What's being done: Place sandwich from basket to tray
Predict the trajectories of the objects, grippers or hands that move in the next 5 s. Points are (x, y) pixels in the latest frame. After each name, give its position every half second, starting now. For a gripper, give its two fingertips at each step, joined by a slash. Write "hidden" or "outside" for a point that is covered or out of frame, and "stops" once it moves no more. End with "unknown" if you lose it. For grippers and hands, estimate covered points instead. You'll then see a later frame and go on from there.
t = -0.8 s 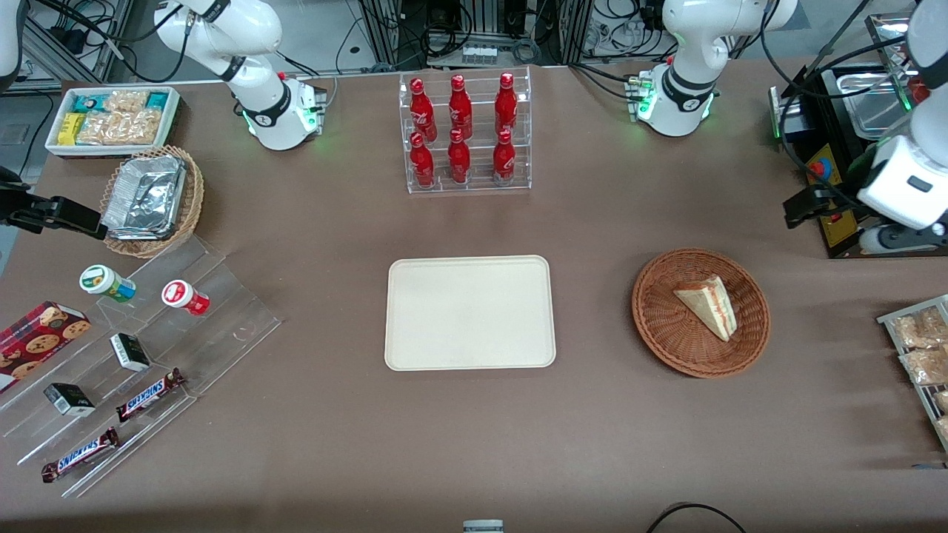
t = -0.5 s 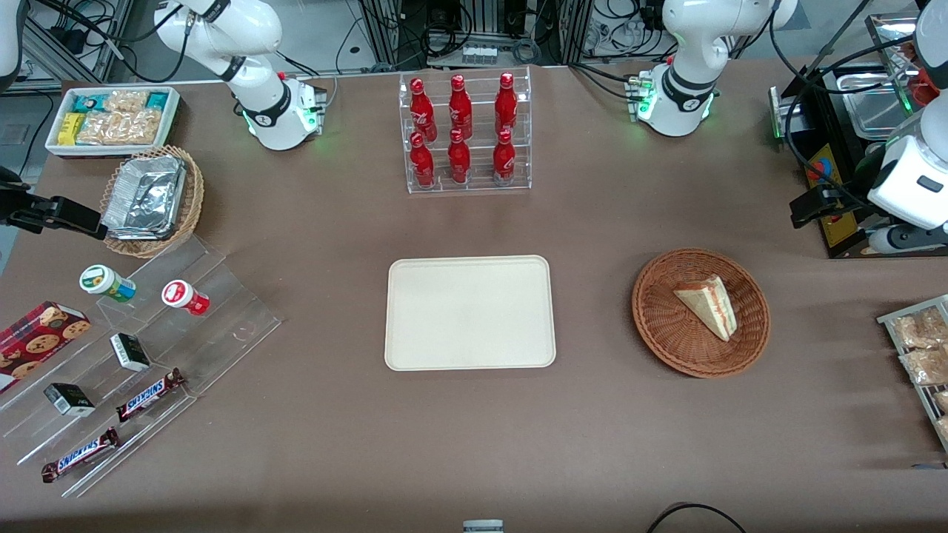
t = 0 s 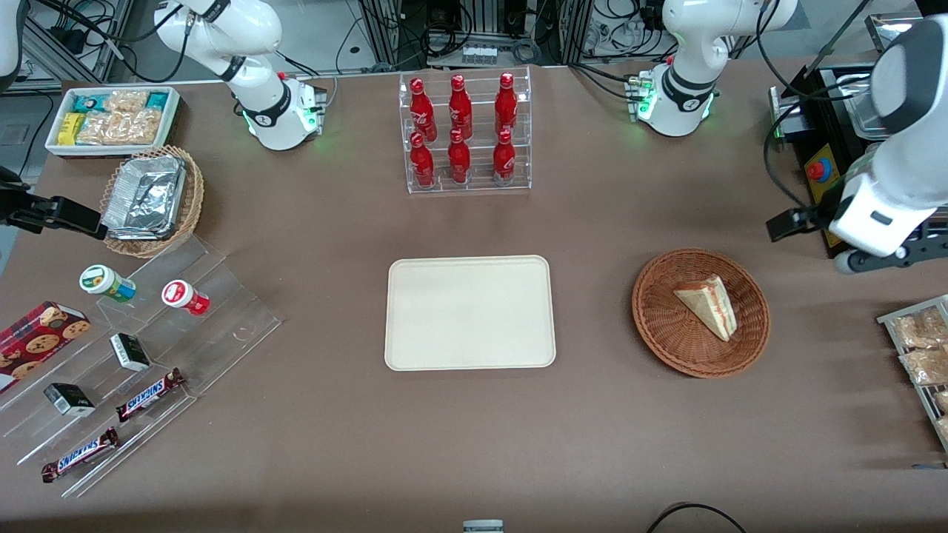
triangular sandwich: (708, 305) (708, 305) (708, 305) (708, 305) (708, 305) (703, 302) (693, 299) (617, 303) (531, 299) (515, 302) (498, 305)
gripper: (774, 237)/(829, 224) (738, 276)/(775, 249) (713, 294)/(742, 267) (698, 309)/(725, 282) (697, 304)/(715, 286) (694, 296)/(702, 289) (692, 284)/(698, 280) (609, 275)/(616, 272) (530, 270)/(537, 270) (494, 273)/(500, 272) (489, 283)/(495, 283)

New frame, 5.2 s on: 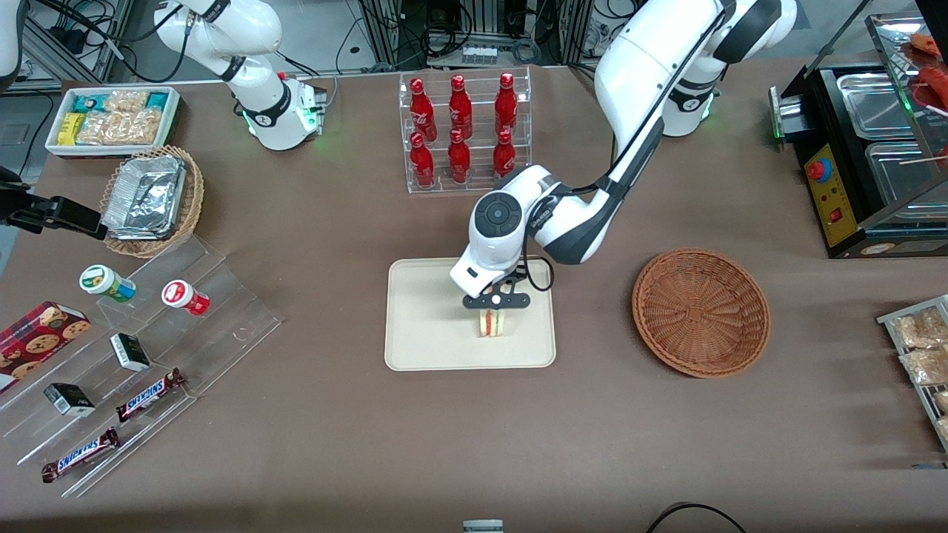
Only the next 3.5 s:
gripper: (490, 287)/(496, 287) (489, 294)/(496, 293) (477, 294)/(506, 293) (467, 299)/(507, 296) (498, 307)/(542, 299) (590, 340)/(634, 326) (660, 338)/(706, 323) (719, 302)/(769, 291)

